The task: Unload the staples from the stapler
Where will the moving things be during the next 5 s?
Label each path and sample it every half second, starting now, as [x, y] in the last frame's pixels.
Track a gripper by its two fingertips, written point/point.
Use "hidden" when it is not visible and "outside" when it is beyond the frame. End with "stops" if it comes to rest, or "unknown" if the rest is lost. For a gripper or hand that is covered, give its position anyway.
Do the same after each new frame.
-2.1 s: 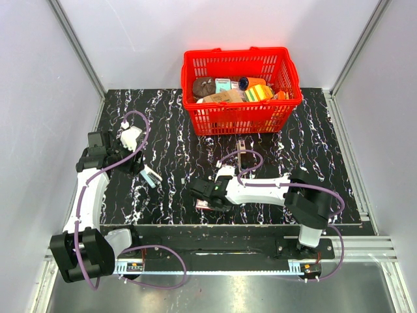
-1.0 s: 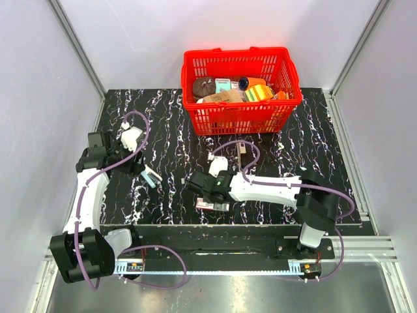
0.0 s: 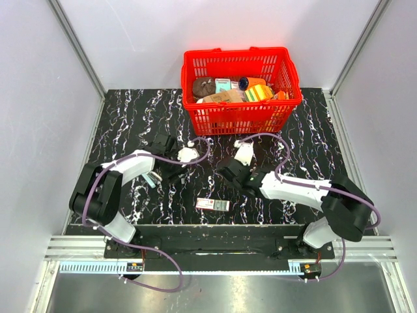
small silver staple strip: [183, 181] [185, 183] [186, 185] [186, 185] [186, 185] [186, 185] [186, 185] [186, 185] hidden hidden [198, 151]
left gripper: [173, 183]/[182, 177] [178, 185]/[189, 179] [180, 186]/[193, 180] [181, 187]/[193, 181] [184, 187]/[193, 182] [184, 187]/[192, 183] [184, 188]/[189, 185] [184, 188]/[187, 186] [184, 187]/[187, 186] [193, 153]/[196, 152] [199, 148]/[200, 146]
right gripper: [229, 188]/[232, 183] [232, 184]/[234, 179] [232, 182]/[234, 177] [233, 182]/[235, 177] [234, 182]/[236, 177] [234, 182]/[236, 177] [234, 182]/[236, 177] [234, 182]/[236, 177] [234, 182]/[236, 177] [228, 172]/[226, 162] [207, 150]/[207, 147]

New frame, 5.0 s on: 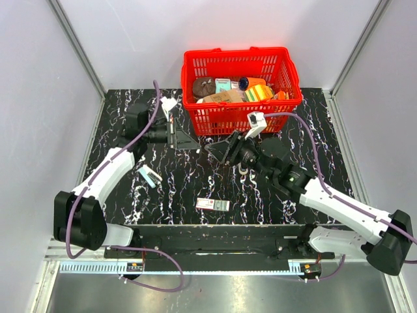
small silver staple strip: [198, 151] [196, 140] [196, 141] [197, 141] [197, 141] hidden hidden hidden hidden hidden hidden
left gripper: [199, 148]/[200, 146] [197, 138]/[197, 136] [198, 138]/[198, 137] [198, 139]/[198, 137] [195, 140]/[195, 138] [189, 142]/[189, 140] [182, 153]/[186, 150] [175, 170]/[184, 165] stops
right gripper: [206, 149]/[206, 145] [197, 149]/[198, 144] [193, 146]/[196, 142] [192, 144]/[195, 141] [197, 152]/[198, 149] [209, 175]/[210, 172] [215, 193]/[216, 191] [218, 207]/[218, 204] [220, 209]/[220, 206] stops

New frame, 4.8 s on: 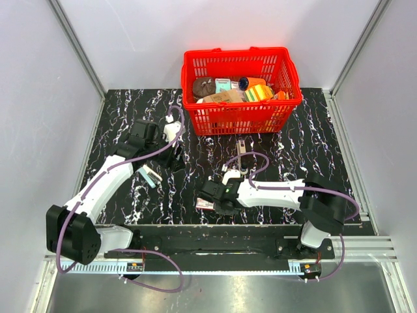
left gripper: [175, 172]/[185, 168] [175, 172]/[185, 168] [175, 172]/[185, 168] [174, 173]/[185, 169] [173, 174]/[184, 169] [173, 174]/[183, 170] [172, 175]/[182, 170] [171, 175]/[181, 171] [170, 175]/[181, 171] [178, 177]/[188, 173] [197, 181]/[206, 179]
right gripper: [221, 209]/[221, 207] [221, 210]/[221, 207] [221, 210]/[221, 207] [222, 210]/[222, 207] [220, 213]/[220, 209] [219, 215]/[219, 210] [217, 214]/[218, 209] [212, 203]/[213, 198] [207, 188]/[209, 183] [211, 188]/[211, 182] [229, 192]/[226, 184]

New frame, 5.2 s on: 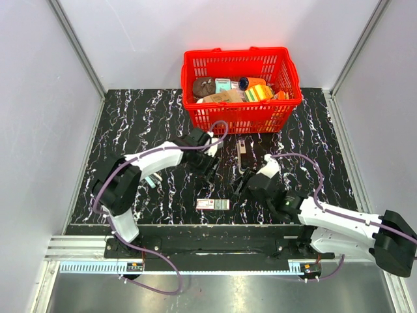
small silver staple strip: [211, 183] [211, 183] [211, 183] [211, 183] [211, 183] hidden hidden hidden [220, 145] [220, 141] [219, 137]
left gripper: [205, 183]/[214, 182] [205, 183]/[212, 183] [205, 185]/[212, 184] [205, 185]/[212, 184] [205, 185]/[213, 184] [207, 186]/[213, 186] [209, 185]/[213, 185] [214, 180]/[216, 179] [220, 154]/[222, 153] [221, 139]/[223, 137] [221, 135]/[222, 132]
right gripper: [237, 194]/[233, 185] [237, 194]/[233, 184] [238, 194]/[234, 184] [238, 194]/[234, 184] [238, 195]/[234, 184] [239, 195]/[234, 185] [239, 195]/[235, 185] [239, 194]/[235, 183] [235, 186]/[228, 175] [229, 166]/[224, 158] [223, 147]/[221, 142]

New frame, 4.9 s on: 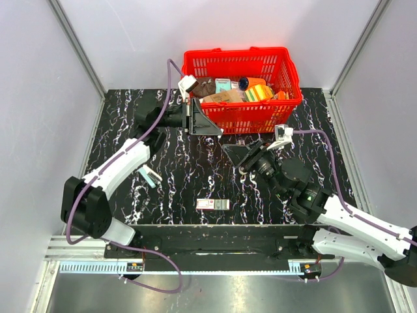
small silver staple strip: [220, 136] [219, 138] [219, 138] [219, 139] [218, 140] [218, 142] [218, 144] [218, 145] [218, 144] [220, 150] [224, 171]
left gripper: [222, 134]/[222, 132] [221, 136]/[221, 133] [220, 136]/[221, 134] [220, 137]/[221, 134] [220, 138]/[221, 135] [220, 140]/[220, 137] [221, 142]/[221, 140] [221, 143]/[221, 140] [220, 142]/[220, 140] [214, 141]/[215, 139] [201, 146]/[204, 143]
right gripper: [225, 151]/[222, 145] [219, 143]/[217, 138] [217, 140]/[217, 136] [218, 139]/[218, 135] [219, 137]/[219, 133] [219, 133]/[220, 130] [217, 133]/[219, 130] [217, 134]/[218, 130] [217, 134]/[218, 131] [219, 144]/[220, 140] [223, 168]/[222, 164]

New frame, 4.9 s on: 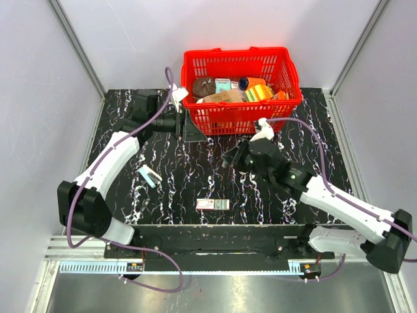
small silver staple strip: [224, 164] [223, 196] hidden hidden hidden hidden hidden [218, 206] stops
left gripper: [205, 141]/[207, 138] [185, 166]/[194, 164] [184, 172]/[194, 171] stops
right gripper: [223, 161]/[222, 157] [223, 194]/[223, 191] [221, 203]/[221, 200] [220, 204]/[220, 201] [219, 203]/[219, 201] [219, 203]/[219, 201] [218, 205]/[218, 202] stops

